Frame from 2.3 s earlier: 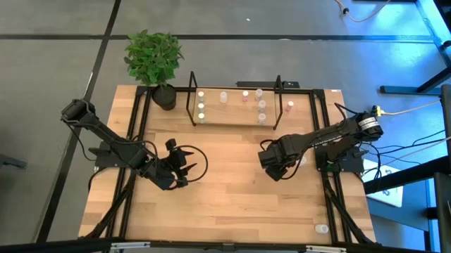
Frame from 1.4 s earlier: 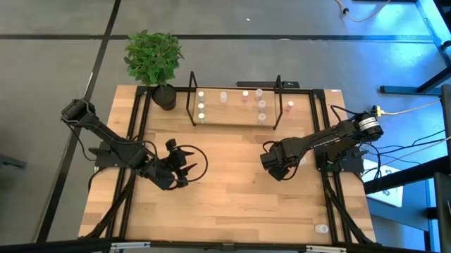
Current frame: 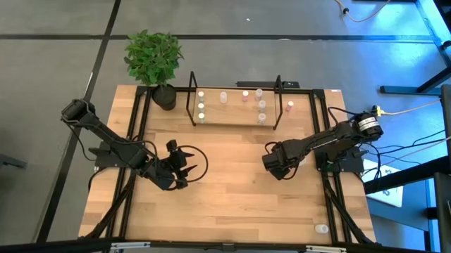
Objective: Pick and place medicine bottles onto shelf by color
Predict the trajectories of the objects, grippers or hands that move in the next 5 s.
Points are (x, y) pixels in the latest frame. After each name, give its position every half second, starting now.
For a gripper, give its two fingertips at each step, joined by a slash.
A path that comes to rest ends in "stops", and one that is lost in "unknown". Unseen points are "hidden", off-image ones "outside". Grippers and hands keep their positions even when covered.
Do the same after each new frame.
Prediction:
robot's left gripper: (195, 156)/(197, 165) (195, 156)/(197, 165) (195, 156)/(197, 165) (195, 156)/(197, 165) (195, 156)/(197, 165) (195, 154)/(198, 163) (193, 146)/(198, 155) stops
robot's right gripper: (287, 167)/(295, 161) (286, 166)/(290, 163) (267, 164)/(271, 160) (249, 136)/(252, 132) (247, 114)/(250, 109) (247, 108)/(248, 103) stops

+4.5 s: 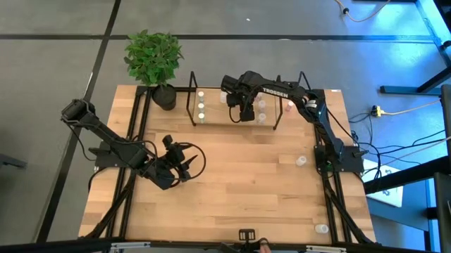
robot's right gripper: (246, 109)/(246, 104) (247, 109)/(246, 104) (247, 110)/(247, 102) (246, 107)/(246, 99) (246, 104)/(246, 94) (253, 99)/(256, 90) (256, 102)/(261, 93) (271, 101)/(278, 94) (298, 93)/(308, 92) (293, 100)/(302, 100) (293, 100)/(302, 101)

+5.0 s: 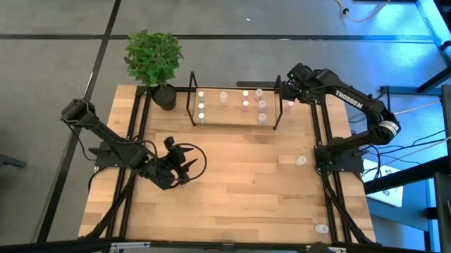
robot's right gripper: (293, 100)/(302, 101) (290, 99)/(298, 99) (293, 108)/(297, 101) (294, 113)/(297, 106) (294, 113)/(297, 106) (291, 109)/(294, 102) (291, 109)/(293, 102) (286, 111)/(288, 104) (288, 108)/(290, 101) stops

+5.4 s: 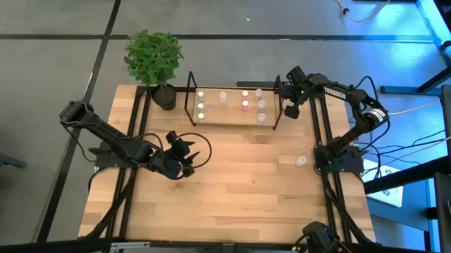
pink medicine bottle: (288, 105) (288, 105) (290, 107) (289, 106) (289, 106) (289, 107) (290, 111) (304, 128) (307, 131) hidden hidden
robot's left gripper: (195, 143)/(200, 152) (195, 143)/(200, 152) (195, 143)/(200, 152) (189, 184)/(186, 193) (188, 186)/(185, 195) (188, 186)/(185, 195) (192, 178)/(189, 187) (192, 176)/(190, 186) (193, 173)/(192, 183) (197, 167)/(196, 177) (198, 164)/(197, 174)
robot's right gripper: (287, 111)/(291, 101) (288, 112)/(292, 102) (293, 115)/(294, 104) (292, 112)/(295, 101) (292, 112)/(294, 101) (290, 115)/(293, 104) (291, 119)/(294, 108) (292, 119)/(295, 108) (295, 118)/(299, 107) (303, 131)/(307, 119) (300, 132)/(306, 121)

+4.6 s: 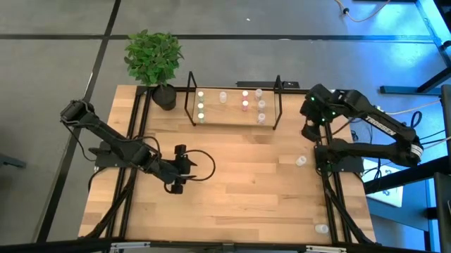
robot's left gripper: (197, 166)/(197, 176) (198, 164)/(197, 174) (203, 160)/(204, 170) (204, 159)/(205, 168) (204, 159)/(205, 168) (204, 159)/(205, 168) (204, 159)/(205, 168) (213, 153)/(212, 163) (234, 150)/(233, 160) (240, 140)/(240, 149) (239, 132)/(240, 141)
robot's right gripper: (301, 132)/(307, 120) (301, 131)/(308, 120) (304, 137)/(309, 125) (302, 137)/(305, 124) (304, 139)/(307, 127) (301, 133)/(306, 121) (295, 131)/(303, 119) (300, 140)/(309, 129) (299, 139)/(309, 128) (295, 133)/(309, 129) (286, 139)/(299, 142)

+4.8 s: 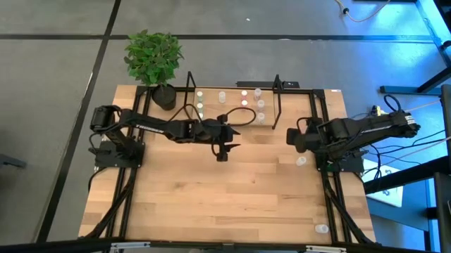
robot's right gripper: (293, 139)/(306, 141) (286, 129)/(298, 135) (284, 127)/(296, 133) (284, 126)/(296, 133) (284, 129)/(296, 135) (291, 129)/(300, 141) (299, 129)/(301, 143) (299, 128)/(299, 141) (297, 131)/(298, 144) (303, 131)/(304, 145) (305, 127)/(306, 141)

